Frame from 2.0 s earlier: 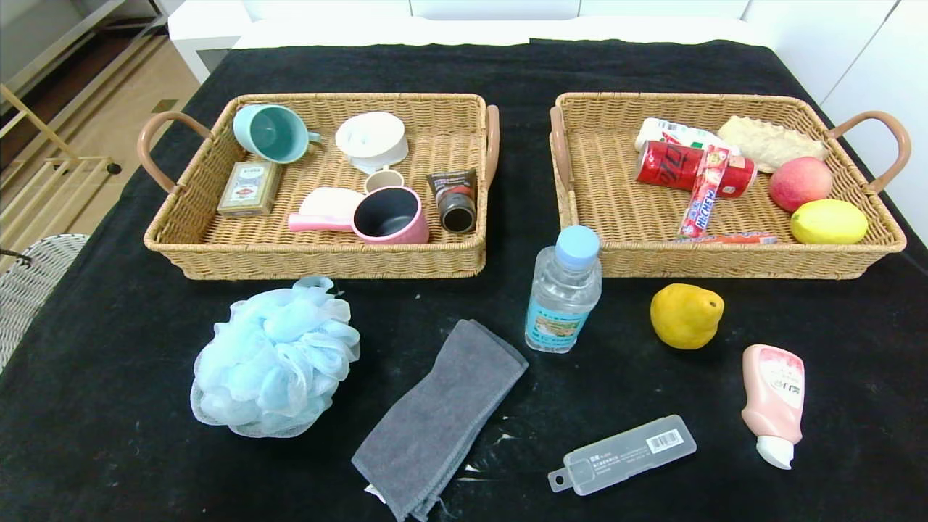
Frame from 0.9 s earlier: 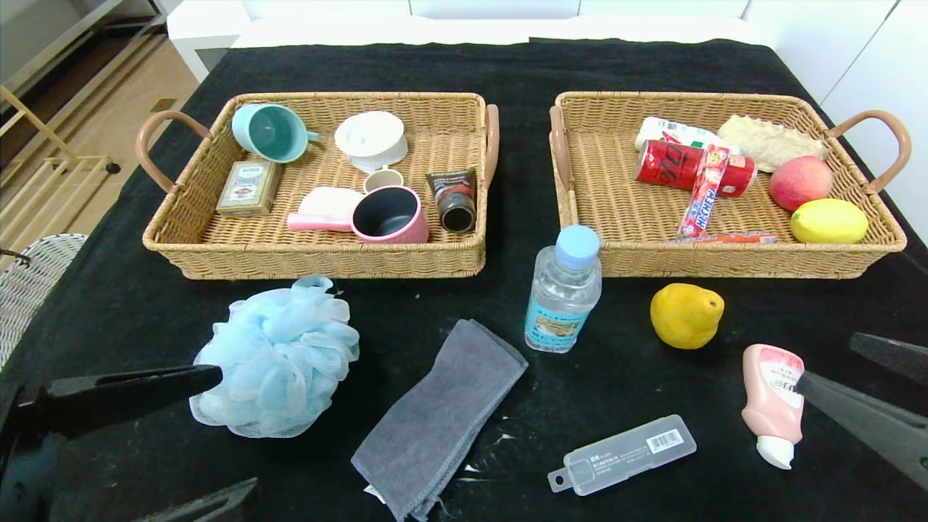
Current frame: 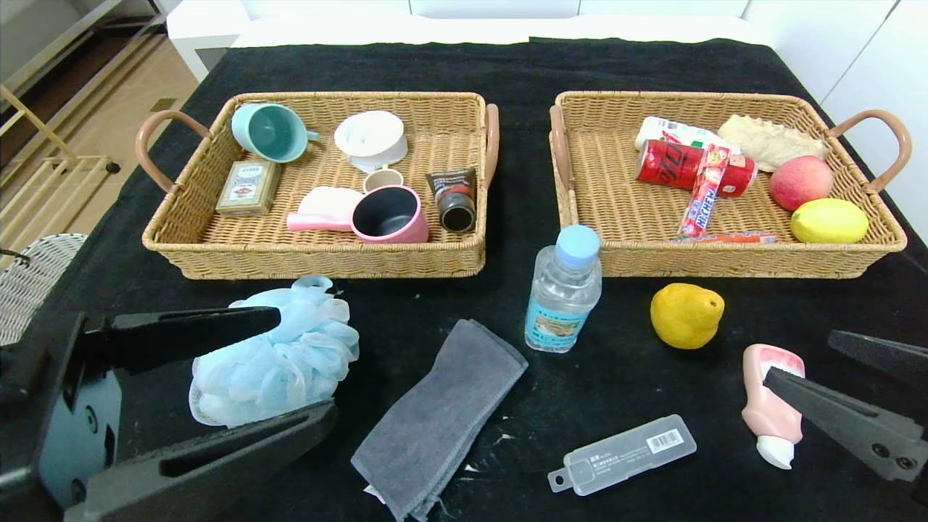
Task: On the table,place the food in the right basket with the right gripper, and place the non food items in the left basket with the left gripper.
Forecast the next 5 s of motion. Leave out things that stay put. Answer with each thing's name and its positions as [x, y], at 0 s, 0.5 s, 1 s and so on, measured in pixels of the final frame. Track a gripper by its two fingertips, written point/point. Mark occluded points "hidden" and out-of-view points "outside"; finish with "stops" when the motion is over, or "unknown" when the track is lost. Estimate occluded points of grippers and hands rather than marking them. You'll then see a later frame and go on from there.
left gripper: [280, 315]/[336, 409] [261, 304]/[320, 391] [262, 304]/[325, 387] [265, 305]/[331, 385] [274, 310]/[342, 390] [274, 309]/[341, 389] [275, 310]/[342, 391] [276, 312]/[344, 393] [278, 313]/[347, 393] [282, 317]/[351, 395] [285, 319]/[354, 397]
right gripper: [764, 376]/[829, 338] [768, 363]/[840, 332] [750, 339]/[805, 316] [728, 314]/[764, 300] [664, 306]/[693, 296] [648, 307]/[673, 296] [639, 309]/[667, 295] [631, 311]/[662, 294] [631, 312]/[660, 296] [638, 315]/[655, 301] [640, 317]/[657, 302]

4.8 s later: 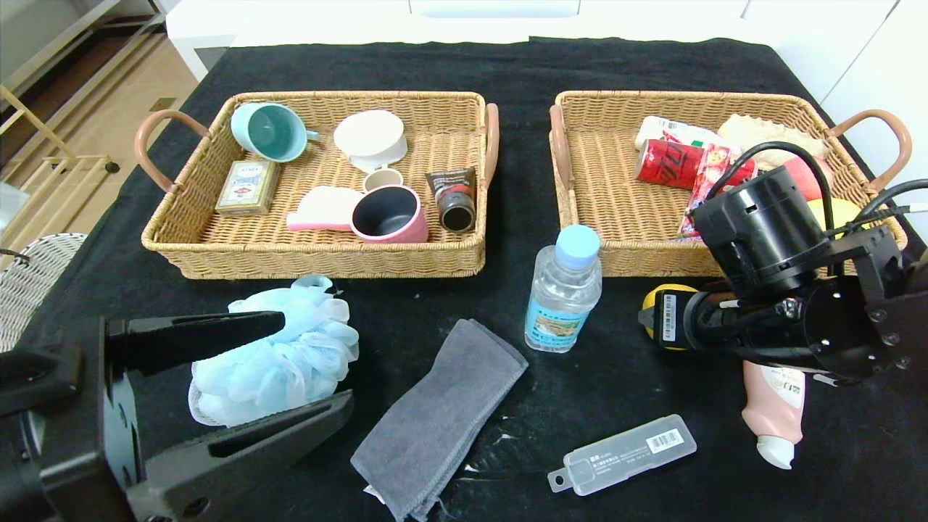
yellow pear: [677, 316] [684, 317] [715, 316] [708, 262] [701, 209] [665, 180] [647, 187] [628, 191] [622, 191] stops
right gripper: [638, 316]/[655, 302] [645, 319]/[662, 303] [677, 318]/[693, 302] [670, 265]/[686, 251] [662, 212]/[679, 200] [626, 182]/[644, 173] [610, 186]/[628, 177] [606, 188]/[632, 174] [627, 250]/[663, 237] [643, 328]/[713, 310] [612, 405]/[705, 360]

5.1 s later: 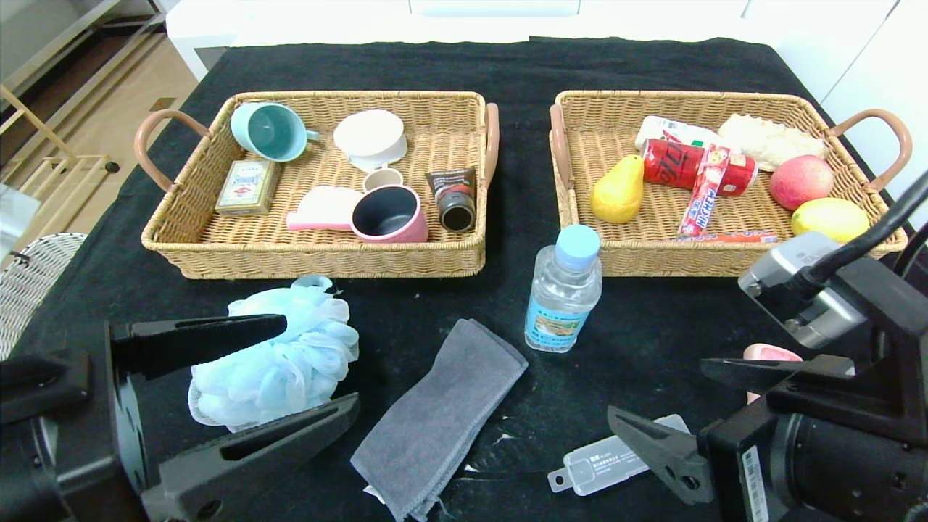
clear water bottle with blue cap: [563, 291] [563, 291] [563, 291] [563, 291] [563, 291] [563, 291] hidden hidden hidden hidden [609, 244]
right gripper: [608, 413]/[700, 365] [530, 383]/[637, 346] [505, 342]/[614, 322] [503, 316]/[610, 305] [506, 297]/[608, 290] [510, 279]/[606, 275] [518, 273]/[600, 272] [528, 269]/[597, 270] [538, 261]/[608, 262] [547, 253]/[618, 255] [571, 233]/[643, 237]

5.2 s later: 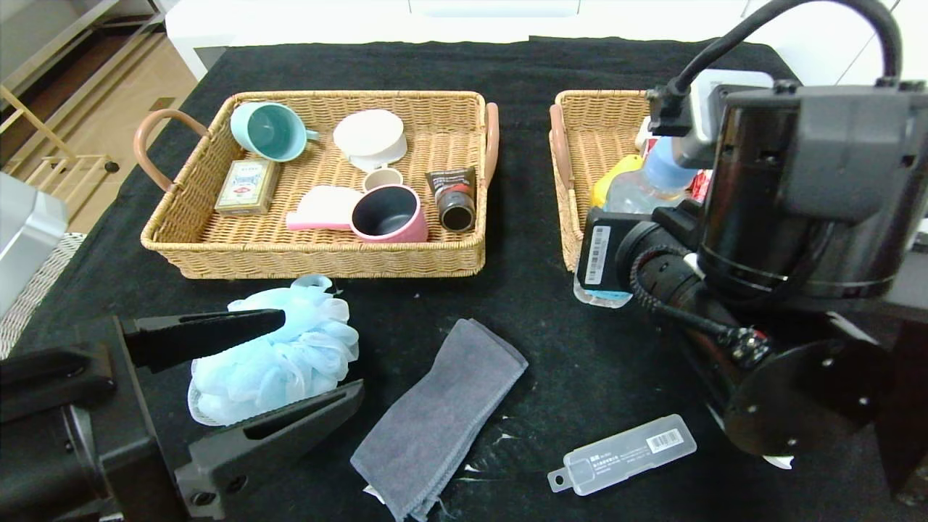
clear water bottle with blue cap: [634, 219] [713, 160] [769, 118] [750, 121] [712, 134] [700, 149] [691, 172] stops
right gripper: [596, 212]/[668, 218] [684, 141]/[750, 154] [742, 92]/[807, 110] [723, 99]/[786, 116] [685, 119]/[746, 134] [671, 122]/[739, 136] [656, 128]/[740, 142] [653, 145]/[743, 154] [665, 181]/[752, 177] [685, 234]/[758, 222] [713, 301]/[763, 287]

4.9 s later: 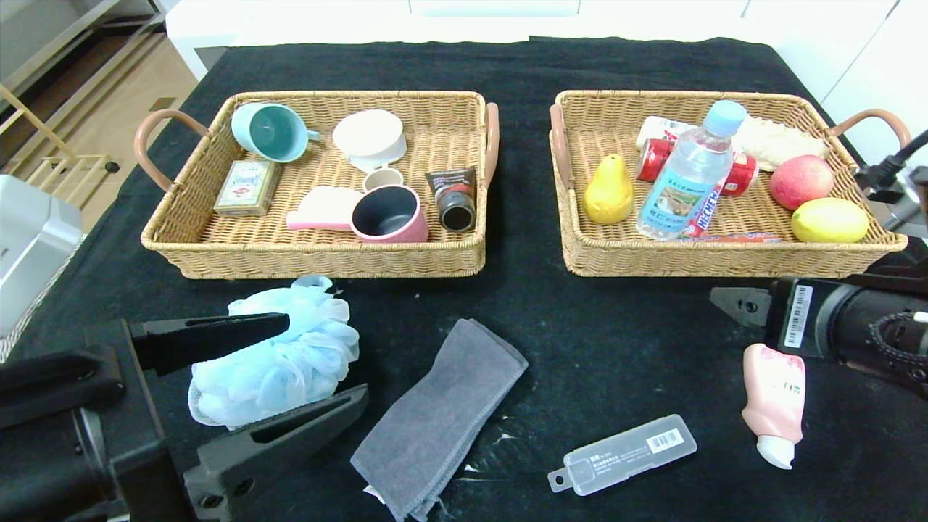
pink bottle with white cap: [773, 403] [773, 403] [773, 403] [773, 403] [771, 402] [770, 402] [775, 396] [758, 381] [684, 363] [610, 344] [557, 331]
right gripper: [710, 296]/[761, 283] [731, 334]/[772, 316] [728, 353]/[767, 333] [721, 361]/[762, 338] [729, 368]/[759, 347] [732, 371]/[757, 352] [737, 366]/[761, 347] [721, 353]/[743, 334] [646, 341]/[668, 323] [572, 329]/[593, 312] [521, 320]/[541, 304]

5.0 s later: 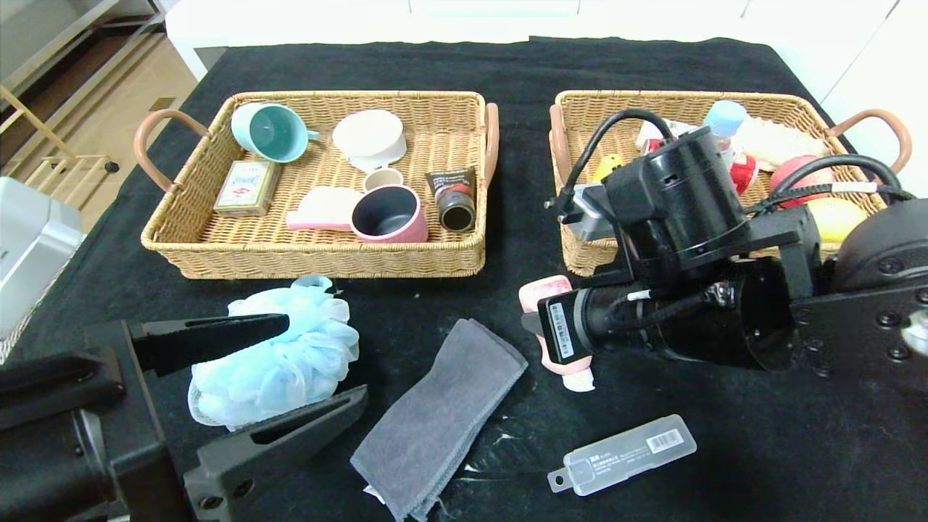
pink bottle with white cap: [557, 331] [541, 321] [534, 323] stops
left gripper: [290, 320]/[368, 390] [290, 322]/[368, 393] [290, 322]/[368, 393] [289, 320]/[367, 389] [286, 320]/[368, 384] [282, 320]/[360, 373] [283, 319]/[337, 355] [284, 318]/[313, 337] [288, 323]/[303, 332] [299, 337]/[313, 346] [309, 351]/[324, 360]
right gripper: [521, 320]/[541, 304] [510, 308]/[529, 295] [502, 309]/[537, 291] [510, 316]/[570, 288] [546, 349]/[613, 299] [594, 363]/[656, 303] [614, 361]/[675, 301] [633, 358]/[693, 300] [645, 356]/[705, 298] stops

